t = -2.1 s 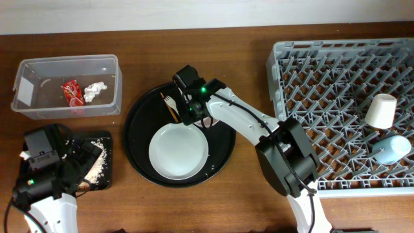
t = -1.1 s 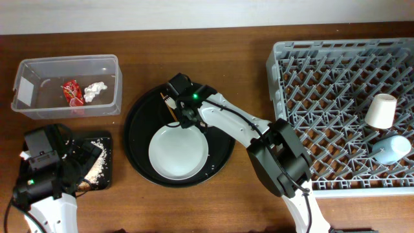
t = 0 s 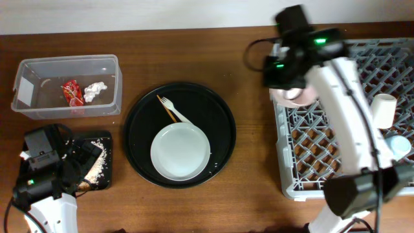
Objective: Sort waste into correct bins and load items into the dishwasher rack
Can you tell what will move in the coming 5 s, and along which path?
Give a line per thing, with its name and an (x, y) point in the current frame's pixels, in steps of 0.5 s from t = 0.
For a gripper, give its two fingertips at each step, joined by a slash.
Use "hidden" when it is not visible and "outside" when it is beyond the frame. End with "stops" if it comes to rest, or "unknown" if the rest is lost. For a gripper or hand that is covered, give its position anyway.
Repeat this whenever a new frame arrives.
pink bowl: (294, 91) (354, 116) (348, 127) (342, 123) (348, 130) (355, 137) (357, 142) (355, 145) (353, 147) (353, 146) (353, 142)
robot's right gripper: (274, 84)/(274, 84) (336, 100)/(336, 100) (341, 114)/(341, 114) (336, 109)/(336, 109) (333, 116)/(333, 117) (339, 115)/(340, 118) (347, 117)/(349, 120) (343, 117)/(349, 124) (327, 118)/(350, 131) (323, 127)/(346, 139) (332, 141)/(333, 142)

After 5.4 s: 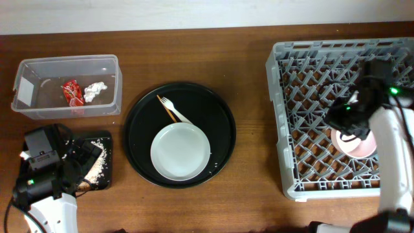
pink bowl: (354, 140) (334, 122) (326, 110) (341, 118) (354, 132) (360, 140) stops
pale grey plate: (180, 151) (180, 151) (180, 151) (180, 151) (180, 151) (180, 151) (180, 151) (180, 151) (180, 151) (186, 143) (206, 123)
light blue cup: hidden (391, 150) (391, 150) (400, 147) (400, 147) hidden hidden hidden (400, 147) stops
robot's right gripper: (334, 124)/(334, 124) (324, 111)/(325, 111) (321, 101)/(321, 101) (343, 109)/(342, 110) (353, 114)/(358, 128) (372, 114)/(387, 141) (320, 102)/(347, 116) (211, 117)/(239, 114) (201, 139)/(219, 136) (204, 145)/(206, 144) (229, 113)/(229, 113)

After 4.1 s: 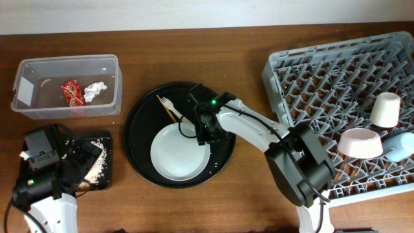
pink bowl: (360, 143) (360, 143) (360, 143) (360, 143) (360, 143) (360, 143) hidden hidden (353, 143) (346, 141) (344, 141)
pale grey plate: (180, 151) (188, 140) (234, 104) (311, 60) (325, 63) (312, 74) (309, 76) (310, 75) (310, 73) (306, 69) (305, 69)
grey dishwasher rack: (356, 118) (356, 118) (356, 118) (356, 118) (356, 118) (356, 118) (356, 118) (355, 119) (353, 119) (348, 119) (347, 119)
white cup: (385, 110) (385, 110) (385, 110) hidden hidden (385, 110) (385, 110) (384, 110) (383, 111) (376, 112) (375, 113)
light blue cup: (400, 147) (400, 147) (400, 147) (400, 147) (400, 147) (400, 147) (400, 147) (399, 147) (397, 148) (388, 150) (386, 150)
robot's right gripper: (203, 141)/(216, 139) (206, 144)/(206, 144) (258, 87)/(258, 87) (357, 56)/(358, 56) (354, 63)/(355, 63) (314, 72)/(343, 66) (269, 92)/(302, 85) (274, 110)/(288, 107) (278, 104)/(282, 103) (267, 96)/(276, 96) (233, 74)/(261, 72)

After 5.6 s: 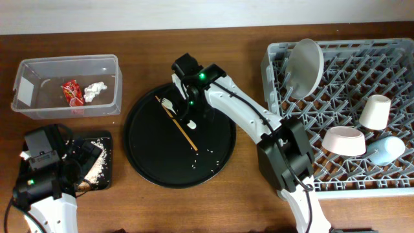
wooden chopstick: (177, 123) (177, 123) (176, 123) (175, 124) (173, 123) (168, 115) (233, 91) (286, 81) (290, 91) (289, 90) (286, 91)
robot's right gripper: (182, 119)/(200, 108) (172, 132)/(183, 125) (174, 134)/(183, 128) (179, 134)/(184, 130) (183, 135)/(183, 135) (174, 121)/(174, 120) (247, 87)/(247, 86) (293, 93)/(293, 93) (291, 99)/(291, 99) (289, 97)/(290, 97) (278, 97)/(292, 97)

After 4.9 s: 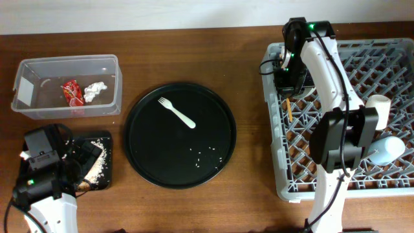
white plastic fork: (177, 113) (177, 113) (177, 113) (177, 113) (177, 113) (177, 115) (177, 118) (175, 120) (174, 120) (173, 122) (172, 124)
robot's right gripper: (286, 97)/(287, 97) (271, 99)/(297, 98) (212, 95)/(241, 84) (168, 123)/(186, 108) (173, 124)/(187, 111) (182, 122)/(185, 119) (188, 123)/(188, 123) (175, 121)/(186, 112) (167, 129)/(177, 120) (173, 128)/(177, 124) (175, 126)/(176, 125)

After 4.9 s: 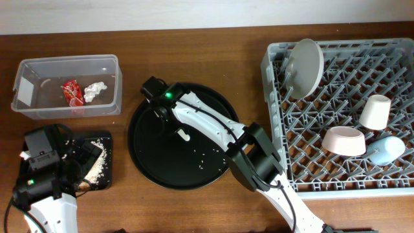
white plastic fork: (172, 124) (173, 125) (173, 125) (172, 126) (196, 111) (257, 72) (285, 75) (284, 95) (283, 111) stops
robot's right gripper: (175, 127)/(177, 125) (176, 127)/(177, 126) (176, 128)/(177, 127) (175, 133)/(177, 131) (180, 132)/(180, 132) (250, 73)/(250, 73) (286, 92)/(287, 92) (279, 96)/(297, 95) (272, 87)/(302, 83) (306, 134)/(345, 140) (302, 157)/(336, 169)

